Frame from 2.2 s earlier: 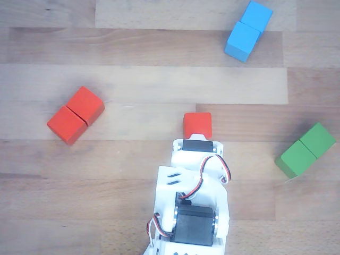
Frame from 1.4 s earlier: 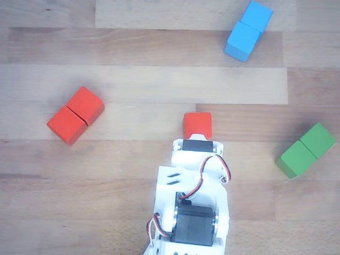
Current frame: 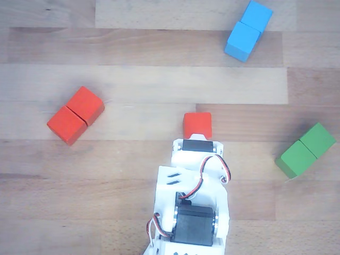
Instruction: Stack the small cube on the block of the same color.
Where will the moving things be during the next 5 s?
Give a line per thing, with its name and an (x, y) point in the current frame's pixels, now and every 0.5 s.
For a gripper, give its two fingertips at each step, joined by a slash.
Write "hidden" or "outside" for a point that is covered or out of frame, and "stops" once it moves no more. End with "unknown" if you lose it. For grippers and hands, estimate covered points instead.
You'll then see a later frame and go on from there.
gripper: (197, 137)/(196, 142) (198, 135)/(196, 141) (206, 104)/(205, 111) (210, 90)/(209, 98) (209, 95)/(208, 110) (204, 108)/(202, 135) (202, 112)/(199, 145) (201, 110)/(199, 145) (201, 109)/(198, 145) (200, 111)/(197, 144) (200, 116)/(197, 142)

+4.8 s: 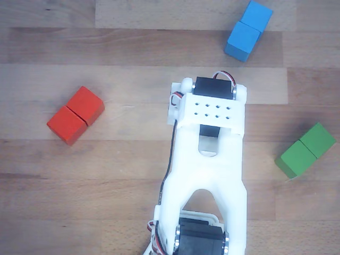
gripper: (200, 115)/(197, 142) (200, 117)/(197, 142) (200, 113)/(197, 139) (174, 92)/(182, 118) (108, 76)/(125, 99) (90, 83)/(108, 105) (72, 90)/(91, 110) (68, 95)/(86, 114) (68, 98)/(86, 117) (65, 95)/(86, 117) (62, 90)/(88, 116)

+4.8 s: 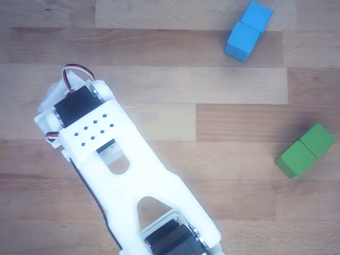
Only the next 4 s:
gripper: (61, 92)/(86, 117) (64, 87)/(91, 113) (131, 63)/(146, 94) (192, 90)/(195, 119) (203, 107)/(202, 134) (202, 121)/(201, 141) (201, 137)/(200, 143) (197, 137)/(196, 142) (197, 137)/(196, 142)

